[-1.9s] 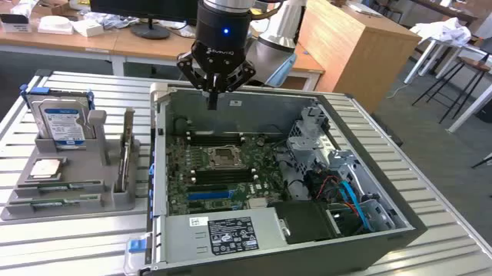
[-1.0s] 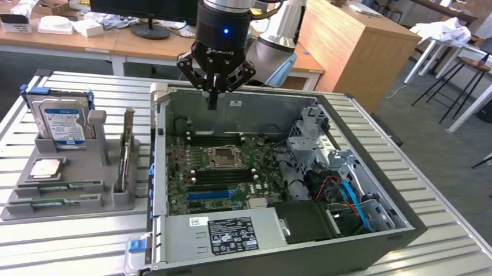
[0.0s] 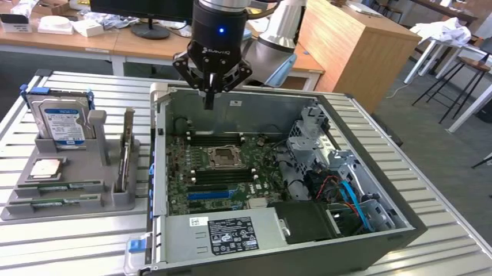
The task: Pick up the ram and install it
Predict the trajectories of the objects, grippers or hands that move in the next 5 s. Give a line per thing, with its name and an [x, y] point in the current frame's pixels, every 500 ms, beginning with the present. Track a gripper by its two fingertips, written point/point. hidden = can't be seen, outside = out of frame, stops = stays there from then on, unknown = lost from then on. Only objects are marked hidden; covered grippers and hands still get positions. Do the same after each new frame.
gripper: [208, 107]/[208, 106] [204, 106]/[204, 106] [200, 106]/[199, 106] [195, 106]/[195, 106] [190, 106]/[190, 106] [185, 106]/[185, 106] [179, 105]/[179, 105] [173, 105]/[173, 105] [167, 105]/[166, 105] [158, 104]/[158, 104] [148, 104]/[148, 104]

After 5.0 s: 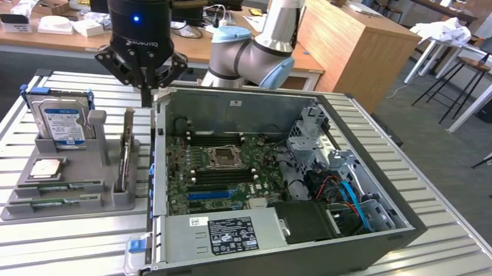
gripper: [148, 104]/[148, 104] [140, 104]/[140, 104] [133, 103]/[133, 103] [125, 103]/[125, 103] [118, 103]/[118, 103] [110, 103]/[110, 103] [102, 102]/[102, 102] [95, 102]/[94, 102] [87, 102]/[87, 102] [80, 102]/[80, 102] [73, 101]/[72, 101]

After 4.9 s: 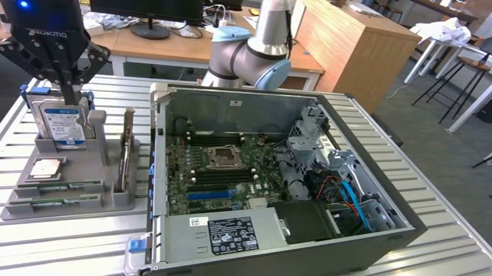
gripper: [74, 101]/[74, 101] [67, 101]/[67, 101] [60, 101]/[60, 101] [54, 101]/[54, 101] [48, 101]/[48, 101] [42, 101]/[42, 101] [41, 101]/[41, 101] [41, 101]/[41, 101] [40, 103]/[39, 103] stops

